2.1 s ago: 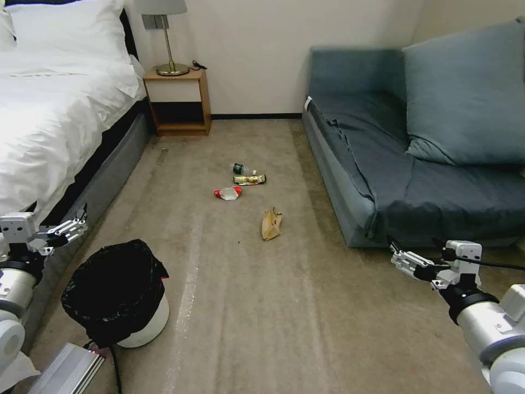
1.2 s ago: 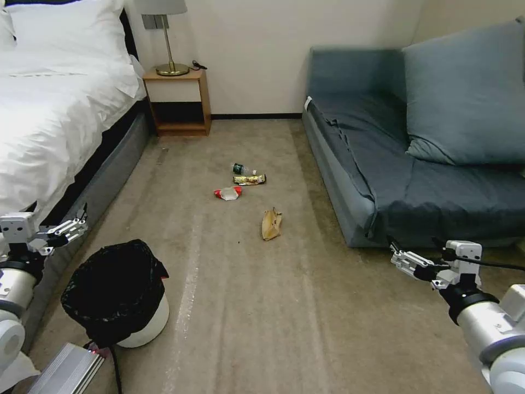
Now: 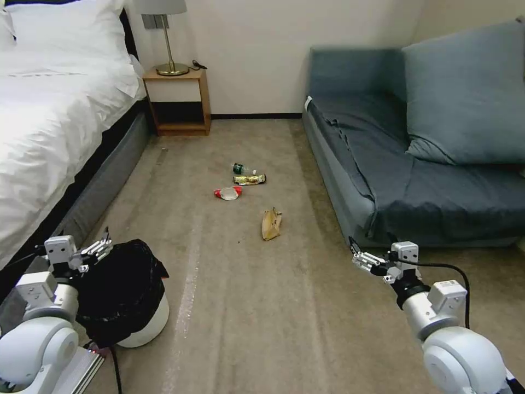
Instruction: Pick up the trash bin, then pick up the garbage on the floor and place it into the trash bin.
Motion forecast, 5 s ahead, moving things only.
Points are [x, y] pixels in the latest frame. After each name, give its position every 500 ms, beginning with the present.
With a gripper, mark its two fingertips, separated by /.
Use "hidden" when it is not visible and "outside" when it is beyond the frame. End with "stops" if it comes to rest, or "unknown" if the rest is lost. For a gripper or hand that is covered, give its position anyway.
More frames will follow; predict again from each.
white trash bin with black liner: [117, 294] [117, 294] [117, 294] [121, 290] [127, 285] [128, 277] [122, 267] [100, 246] [108, 227] [108, 224] [100, 230]
robot's left gripper: [62, 236]/[108, 231] [34, 264]/[80, 260] [45, 269]/[87, 265] [69, 262]/[107, 261] [83, 267]/[112, 266] [85, 267]/[95, 267] [82, 257]/[85, 256] [72, 231]/[75, 231] [70, 208]/[73, 207] [73, 205]/[76, 205] [57, 215]/[59, 215]
robot's right gripper: [388, 234]/[350, 239] [389, 244]/[350, 247] [386, 253]/[349, 255] [387, 255]/[350, 254] [386, 257]/[348, 255] [387, 257]/[349, 255] [389, 259]/[351, 257] [393, 265]/[354, 261] [386, 258]/[347, 257] [382, 251]/[344, 255] [375, 254]/[338, 259]

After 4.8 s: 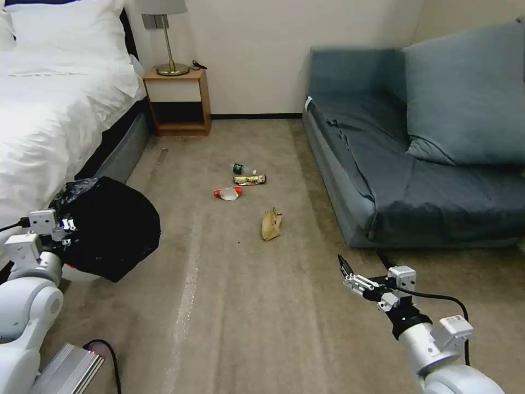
white trash bin with black liner: [103, 229] [94, 232] [96, 225] [99, 223] [99, 223] [102, 228] [107, 235] [111, 236] [107, 247] [110, 254] [111, 254]
brown paper bag: [272, 224] [272, 234] [274, 251] [275, 276] [277, 314] [279, 357] [280, 374] stops
red and white wrapper: [228, 193] [227, 200] [226, 213] [224, 230] [220, 256] [215, 285] [213, 296] stops
gold snack wrapper: [249, 180] [249, 186] [249, 197] [249, 212] [248, 234] [246, 258] [245, 268] stops
robot's left gripper: [63, 214]/[66, 214] [52, 216]/[56, 216] [56, 209]/[59, 209] [60, 206]/[63, 206] [60, 208]/[63, 207] [63, 209]/[66, 209] [69, 220]/[72, 220] [75, 222]/[77, 221] [71, 232]/[73, 232] [66, 238]/[68, 238] [74, 238]/[77, 238]
robot's right gripper: [377, 253]/[340, 258] [372, 254]/[335, 260] [368, 250]/[332, 256] [367, 249]/[331, 255] [364, 251]/[329, 257] [364, 257]/[329, 265] [353, 271]/[321, 286] [328, 282]/[302, 301] [285, 294]/[262, 310] [277, 324]/[257, 346] [280, 336]/[262, 361]

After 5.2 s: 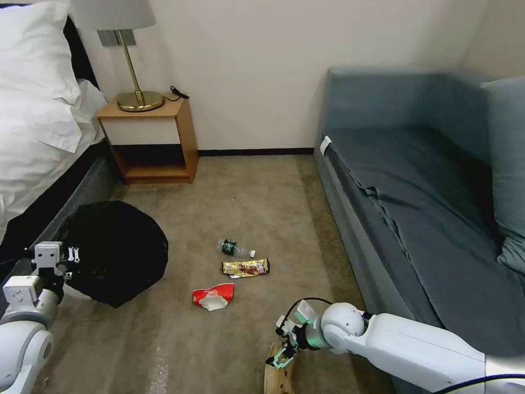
white trash bin with black liner: [112, 254] [111, 252] [109, 250] [109, 250] [110, 253] [123, 249] [142, 243] [143, 241] [138, 241] [127, 241] [97, 245]
brown paper bag: [280, 374] [280, 374] [280, 374] [280, 360] [278, 324] [253, 264] [208, 204] [153, 213] [132, 229] [126, 247] [99, 263]
robot's left gripper: [72, 238]/[75, 238] [70, 236]/[73, 236] [69, 236]/[71, 236] [63, 236]/[65, 235] [64, 240]/[67, 240] [77, 239]/[80, 239] [102, 230]/[105, 230] [106, 229]/[108, 229] [96, 229]/[98, 229] [89, 228]/[92, 228] [51, 233]/[54, 233]
robot's right gripper: [283, 337]/[267, 363] [288, 336]/[276, 361] [284, 347]/[279, 358] [277, 348]/[277, 348] [271, 310]/[271, 310] [271, 237]/[271, 237] [212, 182]/[212, 182] [137, 190]/[137, 190] [129, 211]/[126, 213] [141, 210]/[124, 228] [172, 226]/[156, 255]

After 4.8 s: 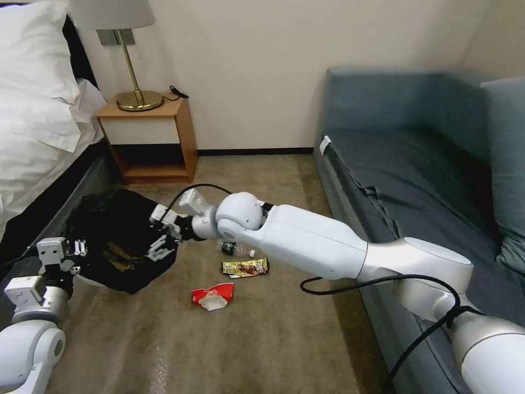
white trash bin with black liner: [121, 241] [62, 251] [57, 247] [58, 242] [59, 236] [60, 233] [61, 234] [71, 237] [81, 240] [89, 236] [96, 231]
brown paper bag: [123, 257] [63, 271] [58, 268] [60, 263] [61, 257] [62, 255] [62, 255] [73, 257] [84, 259] [92, 255] [98, 250]
red and white wrapper: [213, 296] [213, 296] [213, 296] [213, 296] [213, 296] [213, 296] [214, 296] [198, 283] [182, 270] [165, 236] [148, 197]
robot's left gripper: [80, 230]/[83, 230] [13, 242]/[16, 242] [1, 240]/[5, 240] outside [3, 228]/[6, 227] outside/[3, 226] [2, 227]/[6, 227] [5, 230]/[8, 229] [32, 233]/[35, 233] [39, 223]/[42, 223] [53, 222]/[56, 221]
robot's right gripper: [154, 225]/[137, 255] [189, 230]/[175, 257] [204, 255]/[192, 282] [214, 276]/[204, 304] [216, 287]/[208, 315] [227, 287]/[220, 309] [232, 296]/[230, 303] [224, 300]/[223, 301] [199, 272]/[199, 272] [193, 219]/[192, 220] [172, 197]/[172, 197]

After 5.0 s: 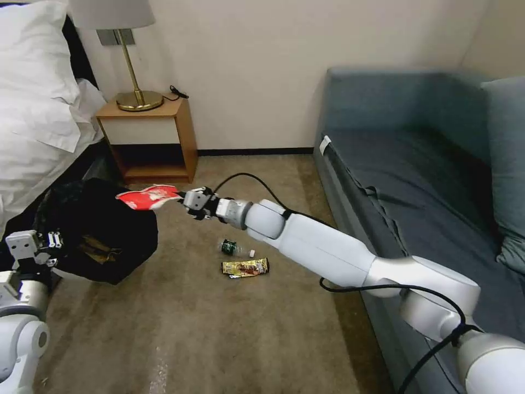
white trash bin with black liner: [96, 231] [101, 233] [107, 235] [111, 236] [106, 233] [92, 230] [84, 230] [89, 234] [88, 234] [84, 236] [81, 239]
brown paper bag: [98, 250] [103, 252] [108, 254] [112, 256] [107, 251] [92, 248] [84, 249] [89, 253] [88, 252] [84, 254] [82, 257]
red and white wrapper: [148, 197] [136, 204] [123, 211] [113, 220] [110, 255] [94, 253] [86, 254] [91, 258] [90, 258] [87, 261] [85, 264]
gold snack wrapper: [245, 268] [245, 268] [245, 268] [245, 268] hidden [245, 268] [245, 268] [245, 269] [244, 277] [244, 286] [243, 295]
robot's left gripper: [53, 222]/[56, 221] [61, 223]/[64, 223] [66, 225]/[68, 225] [68, 227]/[70, 227] [62, 225]/[65, 224] [48, 221]/[50, 220] [37, 221]/[40, 221] [37, 223]/[40, 223] [41, 226]/[44, 225] [34, 229]/[37, 228] [35, 233]/[38, 232]
robot's right gripper: [172, 197]/[172, 197] [139, 203]/[139, 203] [141, 217]/[141, 217] [136, 206]/[131, 222] [132, 195]/[118, 229] [193, 172]/[161, 188] [271, 212]/[243, 218] [289, 228]/[263, 231] [293, 237]/[267, 241] [289, 241]/[263, 246] [291, 244]/[265, 250]

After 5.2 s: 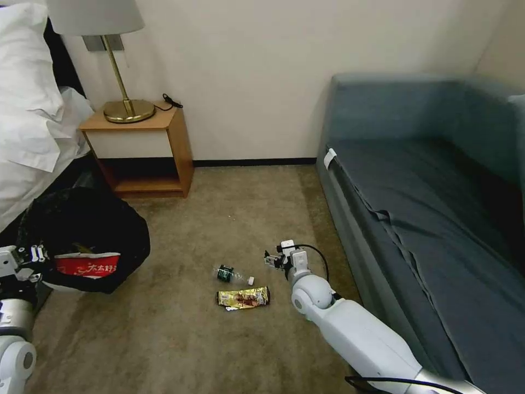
white trash bin with black liner: [83, 240] [82, 241] [84, 243] [90, 240] [93, 238] [89, 242] [97, 244] [95, 246] stops
brown paper bag: [84, 258] [84, 259] [85, 260] [90, 258] [94, 257] [89, 261] [97, 262] [95, 264] stops
red and white wrapper: [87, 265] [85, 267] [88, 268] [93, 265] [96, 263] [92, 268] [100, 269] [98, 272] stops
gold snack wrapper: [243, 298] [244, 311] [242, 322] [242, 327] [243, 331] [243, 331] [243, 331] [243, 331] [244, 328] stops
robot's left gripper: [36, 234]/[38, 234] [34, 236]/[37, 236] [34, 239]/[37, 239] [38, 230]/[41, 230] [47, 231]/[50, 231] [42, 237]/[45, 236] [51, 240]/[54, 239] [49, 243]/[52, 243] [45, 246]/[48, 245] stops
robot's right gripper: [292, 247]/[266, 252] [292, 251]/[266, 258] [288, 255]/[262, 263] [281, 270]/[257, 283] [260, 303]/[240, 327] [234, 326]/[213, 353] [230, 330]/[211, 359] [235, 322]/[218, 348] [241, 317]/[224, 342] [236, 322]/[225, 338] [232, 321]/[231, 323]

